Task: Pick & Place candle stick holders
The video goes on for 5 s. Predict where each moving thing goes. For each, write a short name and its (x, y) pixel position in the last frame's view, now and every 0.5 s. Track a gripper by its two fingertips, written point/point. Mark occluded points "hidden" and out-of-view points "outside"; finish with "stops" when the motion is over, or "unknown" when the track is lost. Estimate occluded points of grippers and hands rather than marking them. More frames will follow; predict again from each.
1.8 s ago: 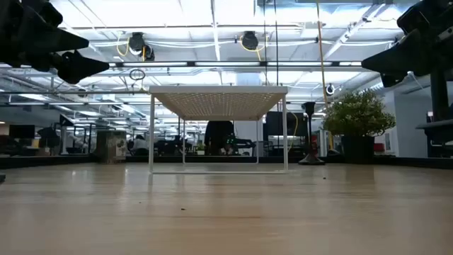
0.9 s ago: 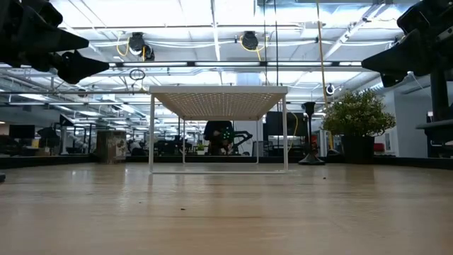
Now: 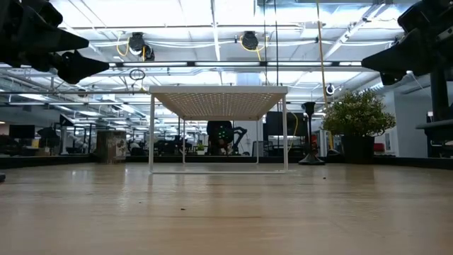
robot's left gripper: (110, 67)/(90, 46) (110, 67)/(90, 46) (111, 66)/(93, 50) (112, 46)/(101, 28) (108, 30)/(107, 2) (113, 26)/(128, 10) (128, 66)/(147, 57) (108, 106)/(131, 101) (110, 113)/(133, 110) (104, 120)/(128, 119) (103, 126)/(127, 125)

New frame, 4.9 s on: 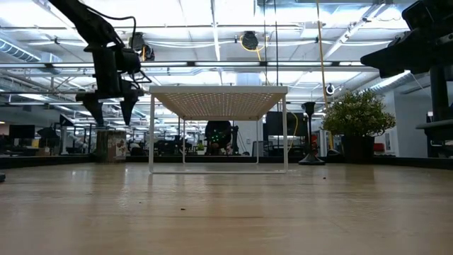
glass candle jar with label: (111, 147) (111, 147) (111, 147) (110, 146) (108, 146) (109, 146) (111, 147) (114, 146) (117, 146) (118, 138) (118, 106)
robot's left gripper: (103, 126)/(127, 125) (103, 125)/(128, 125) (101, 137)/(126, 139) (99, 145)/(124, 147) (97, 140)/(119, 147) (100, 140)/(123, 146) (100, 140)/(124, 146) (105, 148)/(126, 153) (105, 148)/(126, 153) (109, 145)/(131, 148) (107, 114)/(130, 112)

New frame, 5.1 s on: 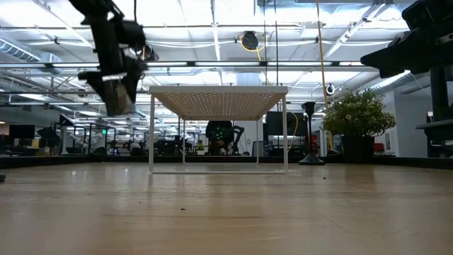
glass candle jar with label: (118, 97) (154, 55) (190, 66) (196, 90) (198, 89) (199, 89) (200, 90) (201, 91) stops
robot's left gripper: (111, 104)/(134, 101) (150, 66)/(171, 57) (185, 77)/(205, 69) (190, 98)/(210, 93) (192, 98)/(212, 93) (192, 98)/(212, 93) (193, 98)/(213, 92) (195, 97)/(215, 91) (195, 97)/(214, 91) (198, 95)/(217, 87) (197, 95)/(217, 87)

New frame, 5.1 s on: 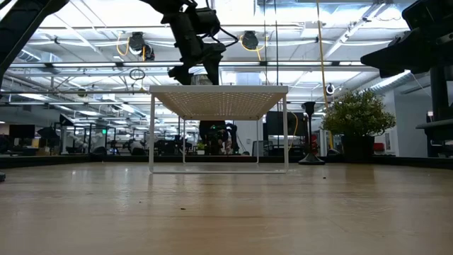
robot's left gripper: (197, 95)/(217, 87) (197, 96)/(216, 87) (196, 90)/(214, 82) (191, 70)/(209, 60) (182, 41)/(198, 26) (141, 30)/(159, 8) (126, 6)/outside outside outside outside outside

